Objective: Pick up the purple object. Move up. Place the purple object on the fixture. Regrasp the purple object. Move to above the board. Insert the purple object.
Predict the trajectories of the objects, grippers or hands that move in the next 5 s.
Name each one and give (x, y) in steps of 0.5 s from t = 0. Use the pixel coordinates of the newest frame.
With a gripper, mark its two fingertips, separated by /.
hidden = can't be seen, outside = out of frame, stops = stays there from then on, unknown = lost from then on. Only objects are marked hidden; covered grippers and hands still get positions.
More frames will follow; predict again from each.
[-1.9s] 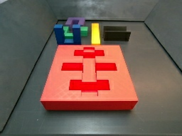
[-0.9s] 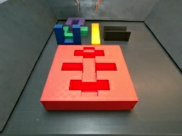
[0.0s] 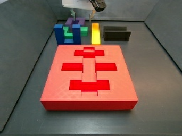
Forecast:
purple U-shaped block: (75, 23) (75, 23) (75, 23) (75, 23) (75, 23) (74, 23) (74, 22) (74, 22) (74, 22) (73, 16) (79, 12)
gripper: (90, 22)/(75, 20) (89, 25)/(75, 23) (88, 26)/(74, 24) (87, 27)/(73, 25) (87, 27)/(72, 26) (83, 26)/(77, 26) (83, 26)/(76, 25) (83, 26)/(77, 26) (83, 26)/(77, 26) (83, 18)/(76, 17) (89, 14)/(82, 14)

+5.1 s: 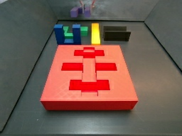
purple U-shaped block: (80, 12) (88, 7) (93, 4) (98, 6) (104, 10) (109, 14) (114, 16) (118, 20) (122, 23) (120, 25) (119, 26)
gripper: (91, 13)/(84, 13) (99, 6)/(92, 6) (105, 2)/(97, 2) (110, 3)/(102, 3) (116, 7)/(108, 7) (122, 10)/(113, 10) (127, 13)/(118, 13) (131, 16)/(122, 16) (135, 19)/(127, 19) (134, 22)/(126, 23) (132, 24)/(123, 24)

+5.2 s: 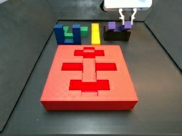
gripper: (131, 25)/(123, 25) (137, 21)/(119, 22) (143, 16)/(122, 16) (147, 18)/(127, 17) (150, 17)/(129, 18) (148, 16)/(127, 18) (145, 18)/(124, 20) (141, 20)/(121, 21) (140, 24)/(120, 26) (138, 26)/(120, 28) (133, 28)/(122, 29)

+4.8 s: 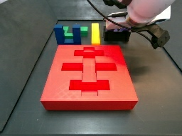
purple U-shaped block: (118, 27) (120, 27) (120, 27) (120, 26) (124, 10) (125, 0) hidden hidden hidden (75, 0) (79, 20)
gripper: (137, 27)/(119, 29) (132, 27)/(124, 28) (132, 27)/(123, 28) (132, 27)/(123, 28) (136, 15)/(127, 16) outside outside outside outside outside outside

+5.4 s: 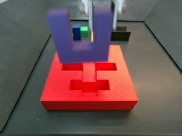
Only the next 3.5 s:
purple U-shaped block: (82, 36) (87, 57) (88, 68) (87, 71) (90, 71) (92, 70) (91, 71) (88, 73)
gripper: (112, 27)/(91, 28) (116, 57)/(98, 58) (113, 63)/(95, 64) (112, 66)/(95, 67) (115, 66)/(98, 66) (116, 66)/(99, 66) (115, 66)/(98, 66) (112, 70)/(95, 70)

